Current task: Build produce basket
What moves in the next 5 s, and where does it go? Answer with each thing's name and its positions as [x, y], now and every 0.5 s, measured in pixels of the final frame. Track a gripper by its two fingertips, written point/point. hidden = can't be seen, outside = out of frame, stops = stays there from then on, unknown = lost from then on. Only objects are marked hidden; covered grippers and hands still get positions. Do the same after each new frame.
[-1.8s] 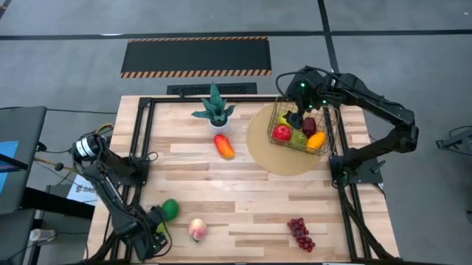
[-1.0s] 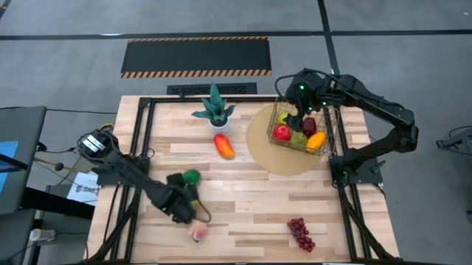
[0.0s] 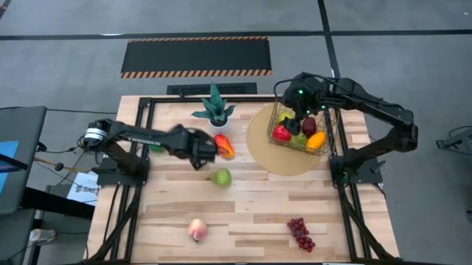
dark green lime: [156, 144] [156, 142] [155, 141] [163, 156] [186, 180] [191, 196] [192, 188] [194, 179] [217, 172] [235, 167] [238, 166]
light green pear: [221, 177] [221, 177] [221, 177] [221, 177] [221, 177] [221, 177] [221, 177] [221, 177] [236, 176] [246, 177] [249, 178]
robot's left gripper: [188, 140]/[197, 153] [151, 122]/[166, 127] [142, 129]/[157, 133] [159, 150]/[173, 151] [206, 161]/[217, 161] [173, 181]/[186, 188] [158, 204]/[169, 215] [179, 185]/[189, 196] [206, 178]/[213, 191] [231, 175]/[234, 189] [197, 184]/[199, 200]
robot's right gripper: [279, 124]/[286, 107] [275, 121]/[283, 105] [275, 121]/[282, 105] [274, 123]/[282, 107] [274, 124]/[281, 108] [274, 126]/[280, 109] [273, 131]/[279, 113] stops

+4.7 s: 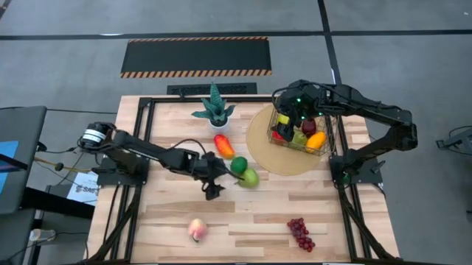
light green pear: [249, 178] [249, 178] [249, 178] [249, 178] [250, 178] [254, 177] [254, 177] [254, 177] [254, 177] [260, 178] [263, 172]
pink peach: [197, 229] [199, 228] [201, 227] [212, 220] [232, 204] [246, 192] [242, 191] [241, 190] [241, 189] [229, 195] [222, 198]
robot's left gripper: [223, 174]/[226, 189] [179, 201]/[179, 218] [175, 225]/[177, 243] [202, 211]/[200, 228] [228, 179]/[226, 195] [225, 171]/[225, 186] [199, 145]/[204, 160] [190, 146]/[196, 162] [189, 142]/[196, 156] stops
robot's right gripper: [270, 129]/[278, 113] [270, 129]/[277, 112] [269, 128]/[276, 112] [269, 129]/[276, 112] [269, 130]/[276, 114] [262, 147]/[267, 129] [241, 166]/[245, 149] [252, 186]/[250, 167] [255, 187]/[253, 169] [262, 189]/[260, 171] [264, 187]/[262, 173]

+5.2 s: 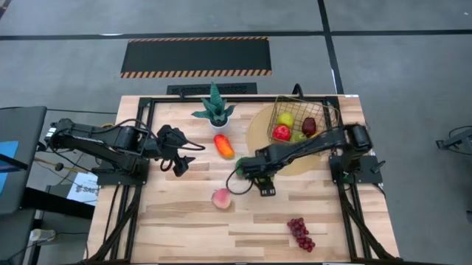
light green pear: [264, 168] [279, 131] [296, 107] [304, 114] [301, 123] stops
robot's left gripper: [188, 144]/[195, 158] [188, 144]/[195, 158] [187, 141]/[195, 155] [187, 140]/[195, 154] [186, 134]/[195, 147] [186, 132]/[195, 144] [186, 133]/[195, 145] [186, 133]/[195, 145] [186, 132]/[195, 145] [185, 134]/[194, 147] [183, 136]/[192, 148]
robot's right gripper: [262, 185]/[261, 170] [260, 148]/[264, 133] [296, 107]/[311, 102] [299, 110]/[316, 109] [293, 120]/[308, 122] [295, 117]/[309, 120] [294, 121]/[311, 124] [292, 120]/[309, 123] [290, 122]/[308, 124] [284, 114]/[302, 113] [245, 150]/[255, 136]

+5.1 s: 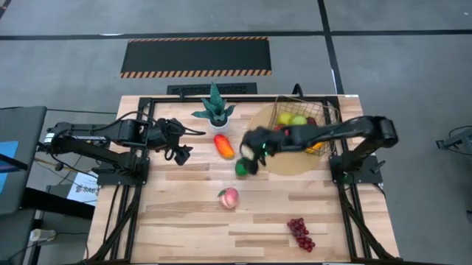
pink peach: [229, 197] [229, 197] [228, 198] [228, 186] [229, 174] [257, 134] hidden hidden hidden [321, 125] [320, 124]
robot's right gripper: [238, 159]/[245, 142] [225, 189]/[223, 170] [230, 207]/[225, 189] [228, 206]/[224, 190] [225, 192]/[224, 177] [249, 141]/[257, 127] [294, 121]/[308, 115] [313, 121]/[328, 120] [316, 125]/[331, 126] [313, 121]/[328, 121] [314, 123]/[328, 122]

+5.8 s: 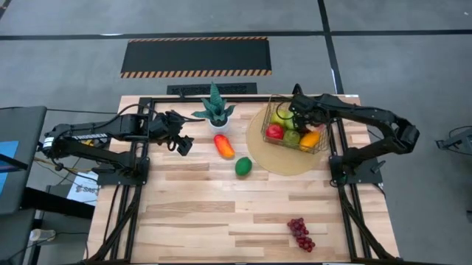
dark green lime: [243, 166] [243, 166] [243, 166] [243, 166] [243, 166] [243, 166] [243, 166] [244, 166] [246, 158] [255, 130] [288, 111]
robot's right gripper: [306, 122]/[323, 119] [303, 118]/[321, 114] [273, 124]/[287, 115] [246, 154]/[251, 136] [241, 170]/[238, 151] [240, 175]/[234, 158] [245, 175]/[238, 158] [245, 175]/[239, 160] [243, 171]/[240, 156] [246, 137]/[249, 120] [280, 119]/[291, 107]

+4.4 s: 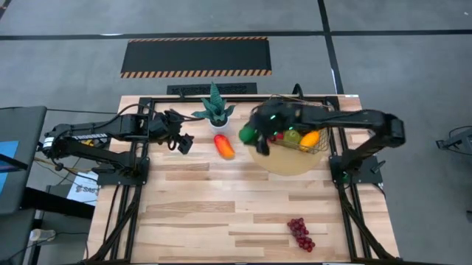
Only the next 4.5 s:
dark green lime: [249, 135] [283, 109] [307, 119] [313, 136] [313, 138] [315, 138] [315, 138] [315, 138] [315, 138] [313, 134]
robot's right gripper: [243, 146]/[244, 129] [274, 116]/[284, 104] [301, 125]/[315, 115] [300, 142]/[314, 133] [301, 139]/[315, 132] [302, 137]/[317, 130] [302, 140]/[315, 131] [301, 141]/[315, 132] stops

